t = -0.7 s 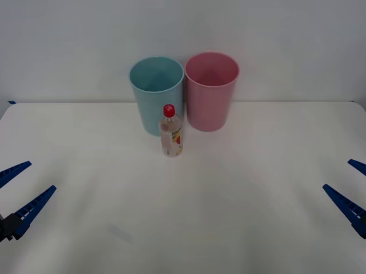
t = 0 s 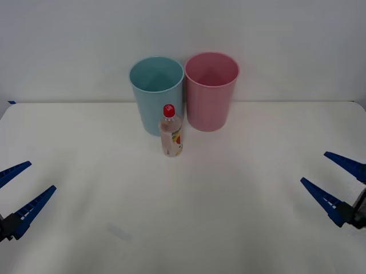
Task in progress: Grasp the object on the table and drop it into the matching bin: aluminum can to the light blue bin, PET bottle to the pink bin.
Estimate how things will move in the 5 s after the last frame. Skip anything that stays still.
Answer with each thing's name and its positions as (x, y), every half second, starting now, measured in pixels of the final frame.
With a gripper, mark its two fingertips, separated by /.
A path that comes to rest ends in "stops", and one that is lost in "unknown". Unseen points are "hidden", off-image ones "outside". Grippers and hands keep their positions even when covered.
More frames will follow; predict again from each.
robot's right gripper: (307, 180)/(328, 156) (277, 172)/(296, 147) (250, 163)/(269, 139) (226, 157)/(247, 134) (206, 153)/(227, 131) (187, 148)/(210, 129) (173, 144)/(196, 126) (164, 141)/(187, 125) (158, 141)/(181, 125) (163, 136)/(175, 128) (167, 133)/(172, 130)

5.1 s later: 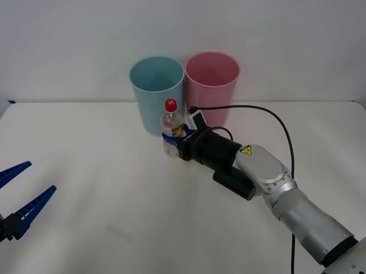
PET bottle with red cap: (173, 130) (192, 132) (206, 121) (220, 79) (225, 39) (220, 63) (215, 86) (213, 96) (213, 97) (211, 100) (210, 102)
robot's right gripper: (168, 133)/(173, 130) (187, 134)/(191, 131) (200, 124)/(205, 121) (215, 80)/(220, 78) (219, 37)/(224, 35) (219, 26)/(225, 24) (212, 31)/(227, 25) (203, 39)/(230, 27) (216, 68)/(242, 52) (234, 111)/(258, 87) (259, 150)/(280, 123)

